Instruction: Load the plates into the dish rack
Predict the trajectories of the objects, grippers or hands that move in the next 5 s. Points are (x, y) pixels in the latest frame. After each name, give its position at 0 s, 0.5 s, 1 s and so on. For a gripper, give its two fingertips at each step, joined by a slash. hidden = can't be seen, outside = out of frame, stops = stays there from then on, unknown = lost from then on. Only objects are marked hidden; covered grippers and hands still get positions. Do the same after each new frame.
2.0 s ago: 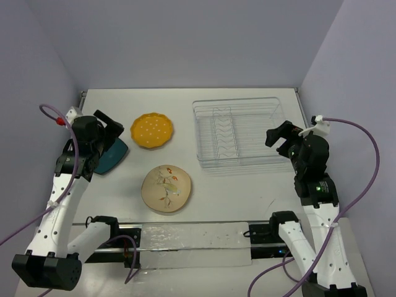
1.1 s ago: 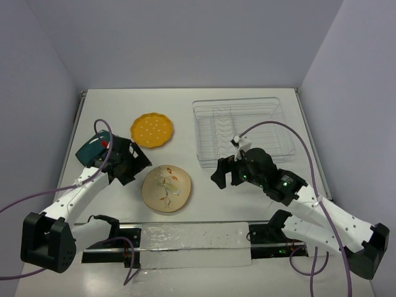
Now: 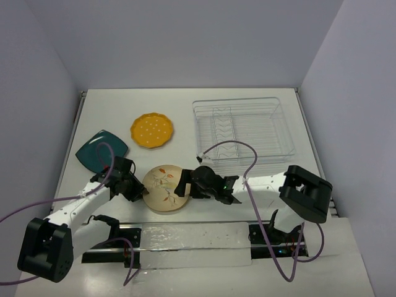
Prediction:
beige floral plate: (166, 188) (165, 188) (171, 178) (196, 134) (219, 94) (222, 101) (222, 104) (221, 109) (222, 108) stops
white wire dish rack: (243, 132) (241, 129) (241, 128) (241, 128) (241, 128) (241, 128) (240, 127) (238, 126) stops
robot's left gripper: (144, 196)/(147, 192) (143, 196)/(147, 192) (135, 193)/(149, 178) (125, 158)/(140, 142) (121, 127)/(138, 114) (107, 105)/(125, 95) (110, 99)/(129, 94) (117, 101)/(136, 101) (120, 107)/(138, 108) (121, 109)/(139, 111) (124, 130)/(141, 127)
robot's right gripper: (176, 191)/(193, 192) (178, 185)/(184, 187) (189, 184)/(189, 184) (221, 127)/(221, 126) (229, 83)/(230, 82) (225, 90)/(225, 89) (223, 91)/(223, 91) (221, 97)/(221, 96) (220, 99)/(222, 85) (216, 96)/(221, 74) (218, 73)/(237, 55)

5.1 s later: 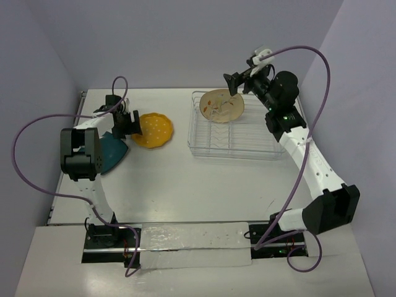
yellow polka-dot plate: (152, 130) (152, 130) (155, 132) (159, 141) (161, 148) (161, 148) (161, 149) (161, 149) (161, 150) (161, 151) (161, 154)
robot's left gripper: (126, 137)/(141, 133) (133, 133)/(135, 133) (132, 135)/(132, 135) (142, 128)/(142, 128) (148, 128)/(148, 128) (143, 150)/(150, 146) (140, 164)/(144, 160) (145, 157)/(145, 157) (141, 162)/(141, 162) stops
robot's right gripper: (225, 74)/(246, 61) (235, 89)/(257, 84) (228, 105)/(249, 98) (197, 140)/(208, 121) (187, 139)/(194, 118) (183, 139)/(196, 122) (184, 148)/(199, 132) (179, 167)/(188, 145) (165, 176)/(165, 155) (159, 177)/(158, 157) (165, 179)/(169, 159)

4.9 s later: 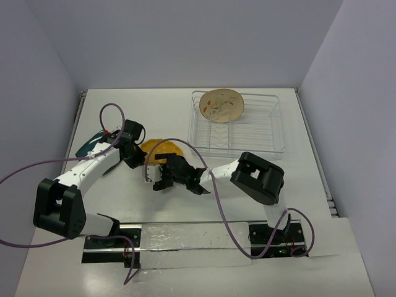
yellow polka-dot plate: (161, 153) (161, 157) (162, 158) (162, 160) (162, 163) (163, 165) (167, 154) (213, 95) (228, 105) (225, 100) (224, 104)
robot's left gripper: (142, 163)/(142, 163) (142, 164)/(142, 164) (143, 165)/(143, 165) (143, 165)/(143, 165) (144, 169)/(144, 169) (142, 175)/(142, 175) (121, 152)/(136, 134) (98, 154)/(109, 134) (81, 162)/(89, 142) (75, 164)/(83, 144) (75, 163)/(83, 144)
robot's right gripper: (159, 176)/(160, 156) (160, 177)/(173, 158) (166, 171)/(182, 177) (166, 169)/(179, 183) (164, 166)/(173, 181) (170, 169)/(172, 173) (172, 155)/(177, 155) (229, 91)/(233, 84) (229, 99)/(230, 94) (224, 94)/(225, 88) (223, 98)/(223, 92)

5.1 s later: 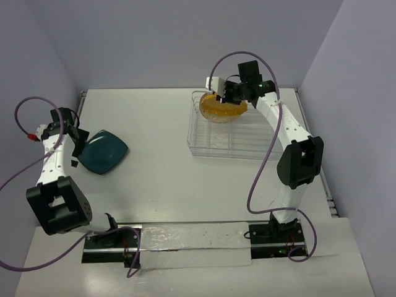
yellow polka-dot plate: (224, 105) (222, 110) (220, 113) stops
teal square plate: (102, 152) (102, 152) (102, 152) (102, 152) (102, 152) (102, 152) (102, 152) (107, 148) (110, 148) stops
robot's left gripper: (76, 163)/(83, 143) (77, 162)/(85, 143) (80, 163)/(88, 144) (81, 173)/(89, 154) (81, 182)/(88, 162) (93, 188)/(98, 168) (101, 174)/(103, 167) (106, 166)/(107, 163) (114, 160)/(114, 160) (114, 173)/(116, 160) (115, 168)/(116, 163)
robot's right gripper: (223, 99)/(223, 94) (218, 106)/(219, 101) (216, 109)/(218, 95) (215, 107)/(217, 88) (214, 100)/(217, 77) (200, 96)/(209, 75) (184, 105)/(198, 90) (170, 133)/(184, 120) (147, 150)/(163, 149) (131, 139)/(147, 142) (131, 142)/(147, 145)

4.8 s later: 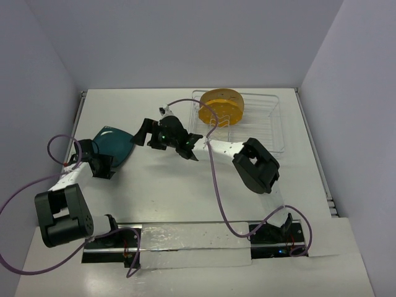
teal square plate: (110, 148) (112, 146) (114, 143) (114, 143) (115, 144) (118, 144) (123, 141) (154, 109) (196, 71) (225, 110) (224, 111)
robot's left gripper: (114, 171)/(116, 162) (116, 161)/(116, 161) (115, 160)/(115, 160) (115, 161)/(115, 161) (117, 160)/(117, 160) (119, 160)/(119, 160) (114, 161)/(117, 147) (76, 143)/(80, 120) (78, 150)/(87, 128) (83, 139)/(92, 119) (84, 136)/(93, 116)
robot's right gripper: (131, 140)/(147, 144) (132, 146)/(147, 149) (130, 152)/(145, 157) (122, 144)/(136, 153) (121, 146)/(133, 155) (128, 147)/(132, 151) (131, 147)/(132, 148) (138, 127)/(140, 126) (215, 70)/(217, 66) (237, 103)/(237, 100) (236, 103)/(236, 100)

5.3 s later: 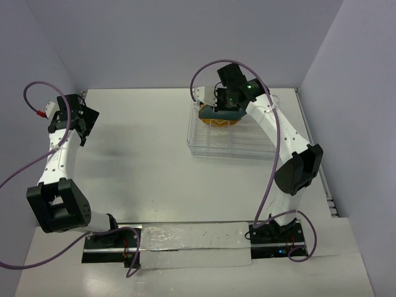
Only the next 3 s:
teal square plate: (223, 112) (222, 117) (219, 121) stops
robot's left gripper: (84, 137)/(94, 118) (85, 139)/(95, 121) (85, 140)/(95, 122) (86, 140)/(97, 122) (88, 141)/(99, 123) (85, 139)/(96, 120) (93, 139)/(105, 121)
robot's right gripper: (229, 105)/(229, 102) (228, 112)/(228, 110) (221, 116)/(221, 114) (218, 121)/(218, 103) (217, 121)/(218, 99) (235, 112)/(252, 91) (282, 118)/(305, 126)

